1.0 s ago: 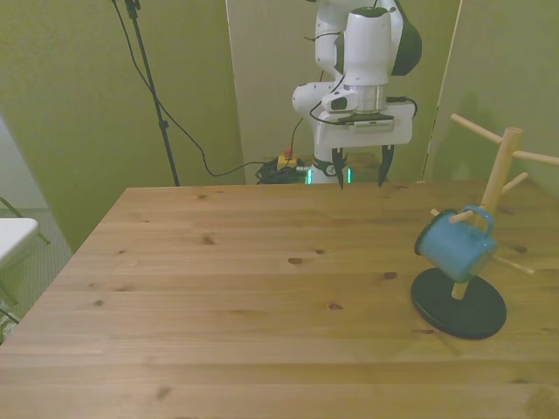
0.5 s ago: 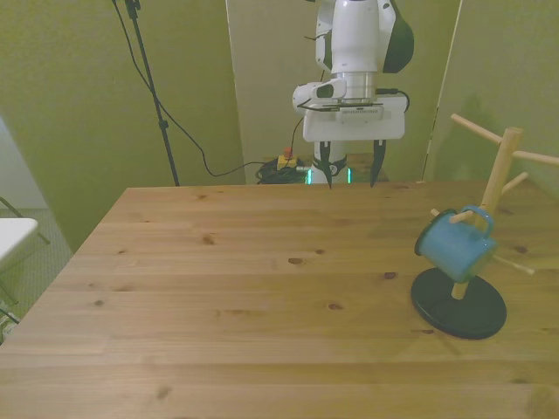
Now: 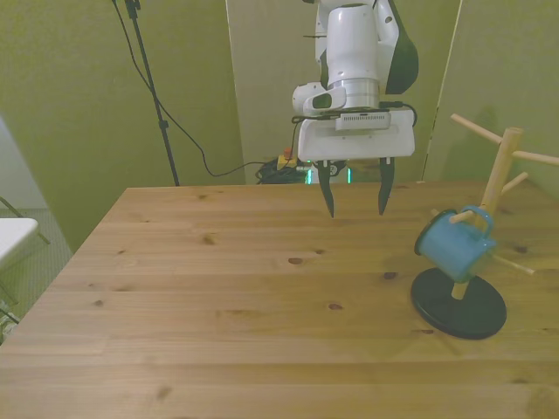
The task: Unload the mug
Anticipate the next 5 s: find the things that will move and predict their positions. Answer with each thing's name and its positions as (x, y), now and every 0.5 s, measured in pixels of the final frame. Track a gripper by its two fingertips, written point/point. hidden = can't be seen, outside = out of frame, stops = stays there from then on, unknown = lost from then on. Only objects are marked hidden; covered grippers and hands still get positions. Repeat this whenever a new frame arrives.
blue mug: (455, 244) (455, 244) (455, 244) (452, 241) (452, 240) (457, 242) (451, 235) (439, 231) (369, 233) (311, 238) (335, 239)
gripper: (334, 210)/(378, 207) (363, 233)/(411, 227) (392, 256)/(439, 244) (409, 270)/(456, 256) (414, 268)/(459, 253) (424, 250)/(445, 242) (427, 246)/(431, 245) (417, 237)/(417, 237) (341, 242)/(341, 242) (286, 236)/(286, 236) (318, 242)/(318, 242)

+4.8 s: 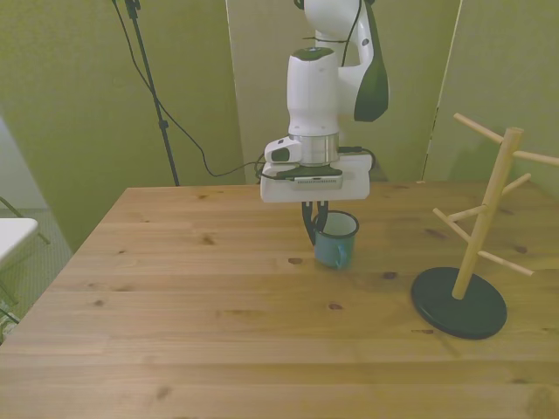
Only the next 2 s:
gripper: (317, 241)/(317, 241) (316, 241)/(316, 241) (315, 240)/(315, 240) (310, 240)/(316, 239) (317, 219)/(339, 217)

